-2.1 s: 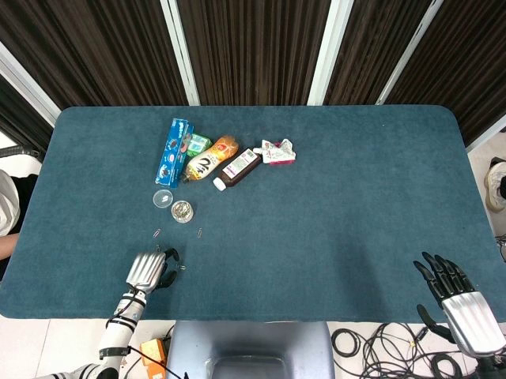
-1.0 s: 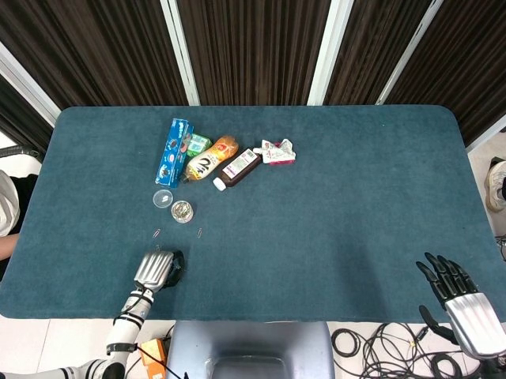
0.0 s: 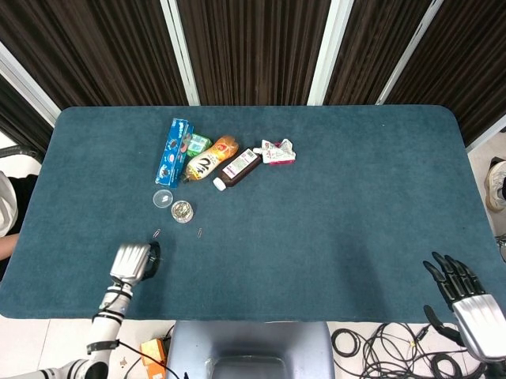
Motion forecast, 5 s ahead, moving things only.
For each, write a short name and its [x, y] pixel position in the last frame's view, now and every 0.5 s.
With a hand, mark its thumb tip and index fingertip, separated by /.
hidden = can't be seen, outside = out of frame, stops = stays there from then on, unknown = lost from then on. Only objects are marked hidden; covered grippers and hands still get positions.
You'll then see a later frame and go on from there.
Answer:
left robot hand: [158, 260]/[159, 256] [159, 225]/[158, 221] [172, 212]/[171, 208] [178, 213]/[178, 201] [180, 214]/[180, 191] [167, 228]/[168, 208] [148, 263]/[151, 248] [148, 263]/[148, 253] stops
right robot hand: [426, 306]/[424, 261] [428, 304]/[427, 260] [430, 304]/[430, 259] [432, 305]/[433, 260] [434, 306]/[435, 261] [433, 307]/[435, 262] [430, 307]/[430, 262] [428, 307]/[427, 263] stops

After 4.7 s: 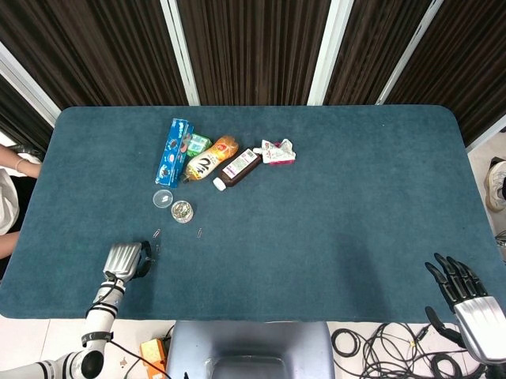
metal paper clip: [150, 259] [150, 261] [150, 262] [149, 264] [146, 259] [145, 236] [158, 209] [174, 207] [179, 210] stops
left robot hand: [149, 261]/[149, 256] [150, 262]/[149, 257] [150, 264]/[149, 260] [150, 265]/[147, 261] [147, 260]/[144, 257] [144, 238]/[142, 235] [158, 212]/[156, 208] [175, 209]/[172, 206] [180, 212]/[177, 209] [177, 213]/[174, 210] [178, 213]/[177, 204]
right robot hand: [427, 307]/[425, 263] [427, 307]/[425, 263] [427, 307]/[425, 263] [427, 307]/[425, 263] [427, 307]/[426, 263] [428, 306]/[427, 262] [429, 304]/[429, 261] [435, 307]/[436, 262] [440, 307]/[444, 262] stops

